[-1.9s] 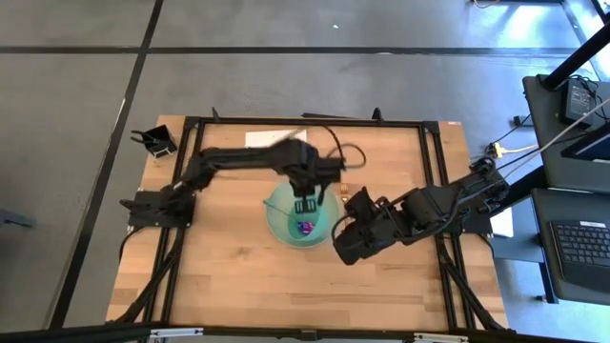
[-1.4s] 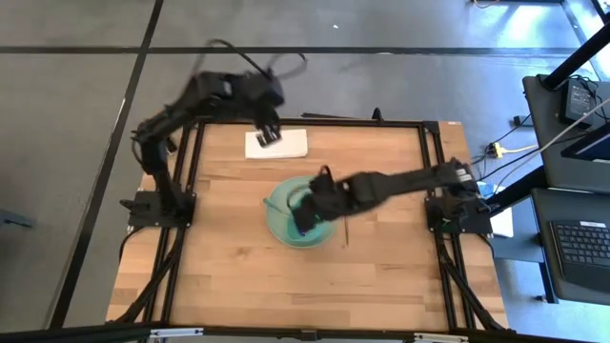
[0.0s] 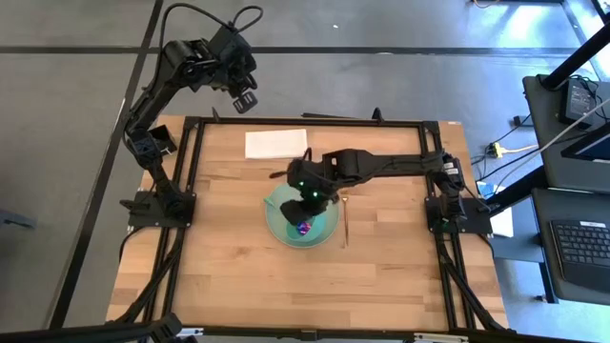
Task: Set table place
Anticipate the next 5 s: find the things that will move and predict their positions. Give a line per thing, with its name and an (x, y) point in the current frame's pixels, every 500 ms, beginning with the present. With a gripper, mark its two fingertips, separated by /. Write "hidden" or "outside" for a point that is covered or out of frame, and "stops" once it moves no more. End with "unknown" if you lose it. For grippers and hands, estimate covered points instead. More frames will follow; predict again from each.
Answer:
iridescent spoon with green handle: (291, 218) (291, 218) (291, 218) (291, 218) (291, 218) (291, 218) (291, 218) (291, 218) (290, 218) (287, 217) (298, 192)
robot's left gripper: (243, 80)/(246, 84) (244, 79)/(247, 83) (246, 79)/(248, 83) (248, 92)/(250, 96) (245, 97)/(248, 101) (256, 106)/(259, 110) (260, 111)/(263, 115) stops
robot's right gripper: (295, 222)/(300, 219) (309, 221)/(315, 221) (312, 218)/(316, 218) (310, 220)/(315, 219) (304, 221)/(306, 216) (320, 213)/(317, 207) (322, 215)/(317, 210) (312, 220)/(307, 215) (316, 222)/(311, 217) (320, 225)/(314, 220) (313, 219)/(313, 219)

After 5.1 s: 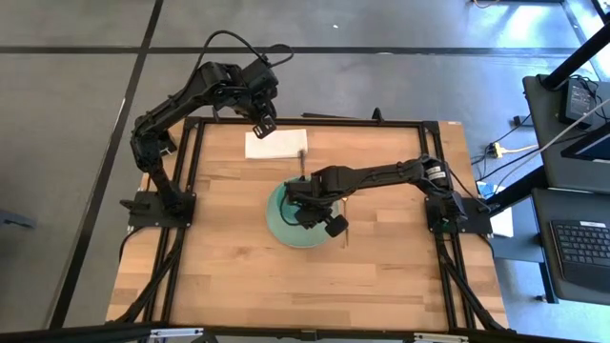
robot's left gripper: (261, 110)/(264, 114) (261, 110)/(264, 113) (261, 110)/(264, 113) (261, 110)/(264, 113) (258, 117)/(260, 120) (228, 113)/(231, 117) (154, 118)/(155, 123) (190, 150)/(190, 154) (222, 165)/(220, 169) (230, 165)/(228, 168) (236, 172)/(235, 175)
robot's right gripper: (313, 218)/(313, 218) (310, 225)/(310, 225) (310, 227)/(309, 224) (310, 222)/(307, 215) (322, 213)/(323, 207) (362, 183)/(362, 177) (413, 150)/(413, 142) (385, 185)/(383, 178) (388, 192)/(386, 187) (399, 195)/(396, 190) (396, 201)/(393, 196)

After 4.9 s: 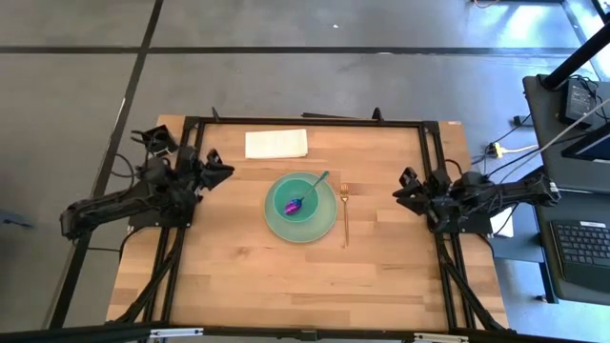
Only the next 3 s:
robot's left gripper: (235, 169)/(233, 172) (238, 178)/(236, 182) (245, 188)/(244, 191) stops
robot's right gripper: (396, 201)/(393, 196) (394, 202)/(391, 197) (384, 204)/(382, 200) (377, 206)/(377, 202) (377, 207)/(377, 203) (381, 209)/(380, 204) (386, 211)/(384, 205)

